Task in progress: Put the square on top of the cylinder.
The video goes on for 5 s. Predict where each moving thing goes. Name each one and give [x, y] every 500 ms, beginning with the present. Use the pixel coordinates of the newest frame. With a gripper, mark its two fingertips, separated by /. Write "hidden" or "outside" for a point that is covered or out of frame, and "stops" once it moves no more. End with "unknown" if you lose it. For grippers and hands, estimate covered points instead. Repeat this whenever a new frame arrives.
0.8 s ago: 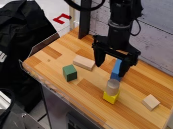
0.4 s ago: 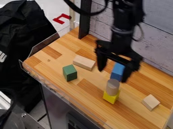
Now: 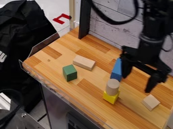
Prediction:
square natural wood block: [151, 102] [151, 102] [151, 102] [151, 103] [151, 103] [150, 102] [149, 102] [146, 98] [146, 79] [128, 77] [109, 75]
black robot gripper: [124, 78]/[147, 92] [141, 84]/[161, 101] [141, 91]/[160, 109] [139, 93]/[157, 110] [139, 95]/[157, 111] [139, 97]/[156, 113] [138, 98]/[152, 110] [136, 97]/[149, 107] [135, 80]/[151, 90] [117, 79]/[132, 88] [99, 77]/[114, 85]

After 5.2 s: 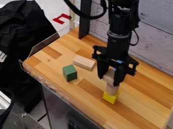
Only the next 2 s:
square natural wood block: [111, 77] [112, 79] [114, 80] [116, 81] [118, 81]
black robot gripper: [101, 79]/[115, 86] [102, 81]/[117, 88] [103, 82]/[119, 89] [104, 81]/[123, 91] [104, 81]/[126, 92]

